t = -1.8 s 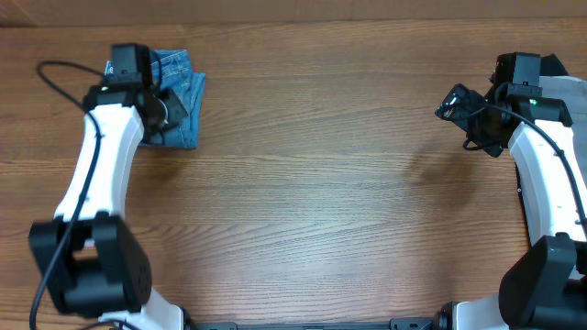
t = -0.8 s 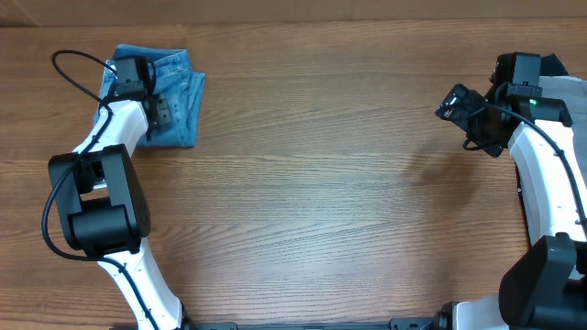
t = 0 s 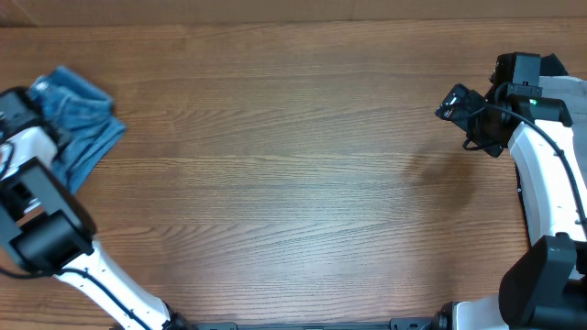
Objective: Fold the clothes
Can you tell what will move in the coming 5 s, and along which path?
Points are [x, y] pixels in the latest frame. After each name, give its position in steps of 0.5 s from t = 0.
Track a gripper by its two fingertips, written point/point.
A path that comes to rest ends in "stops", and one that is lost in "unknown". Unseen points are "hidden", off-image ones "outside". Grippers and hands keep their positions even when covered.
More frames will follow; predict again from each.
folded blue jeans: [69, 127] [53, 138] [90, 103] [115, 76] [97, 76] [90, 72] [87, 68] [85, 65] stops
robot's left gripper: [48, 153]/[48, 153] [45, 157]/[45, 157] [130, 100]/[133, 94] [122, 98]/[126, 92] [97, 101]/[103, 96] [91, 94]/[98, 89] [88, 90]/[97, 85] [85, 86]/[94, 80] [82, 83]/[95, 75] [83, 91]/[116, 72] [71, 104]/[107, 78]

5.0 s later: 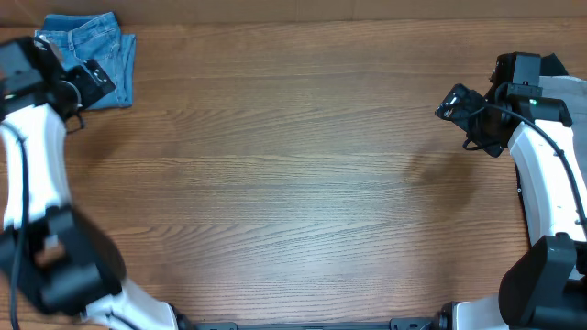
robot's left gripper: [71, 104]/[107, 78] [82, 163]/[119, 124] [79, 176]/[116, 134] [86, 189]/[132, 153] [125, 216]/[167, 194] [128, 206]/[164, 186] [133, 203]/[175, 188] [135, 201]/[182, 190] stops
robot's right gripper: [441, 109]/[477, 135] [441, 109]/[477, 135] [441, 109]/[477, 135] [441, 109]/[477, 135] [441, 109]/[477, 135] [441, 109]/[477, 135] [441, 109]/[477, 135] [441, 109]/[477, 135] [441, 109]/[477, 135] [441, 109]/[477, 135] [451, 109]/[490, 131]

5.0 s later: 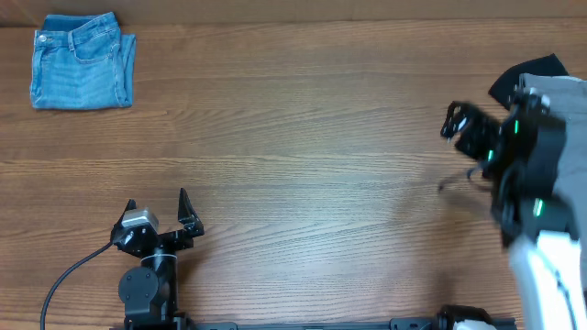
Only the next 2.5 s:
robot's right gripper: [451, 109]/[490, 131] [419, 177]/[463, 172] [409, 189]/[455, 177] [408, 194]/[455, 182] [412, 191]/[459, 182] [417, 189]/[465, 183]

